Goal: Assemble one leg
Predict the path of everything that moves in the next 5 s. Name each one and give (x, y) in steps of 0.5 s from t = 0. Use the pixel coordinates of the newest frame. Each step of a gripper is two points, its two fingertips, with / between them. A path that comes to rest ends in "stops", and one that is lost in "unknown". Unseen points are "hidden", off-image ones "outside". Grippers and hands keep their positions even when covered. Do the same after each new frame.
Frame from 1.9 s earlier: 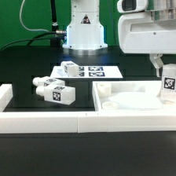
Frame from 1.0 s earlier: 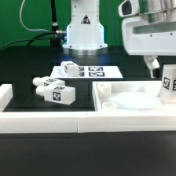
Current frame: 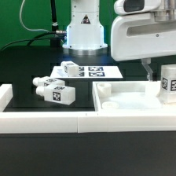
gripper: (156, 80)/outside (163, 79)/outside (171, 79)/outside (155, 79)/outside (152, 78)/outside (159, 79)/outside (165, 77)/outside (173, 77)/outside (157, 77)/outside (154, 78)/outside (162, 78)/outside

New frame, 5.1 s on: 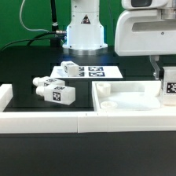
gripper: (164, 78)/outside (166, 78)/outside (172, 78)/outside (153, 77)/outside (155, 80)/outside (165, 79)/outside (171, 79)/outside (166, 79)/outside (156, 80)/outside (154, 82)/outside (163, 81)/outside

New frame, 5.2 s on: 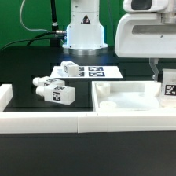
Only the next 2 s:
gripper: (163, 81)/outside (168, 81)/outside (171, 80)/outside outside/(174, 85) outside

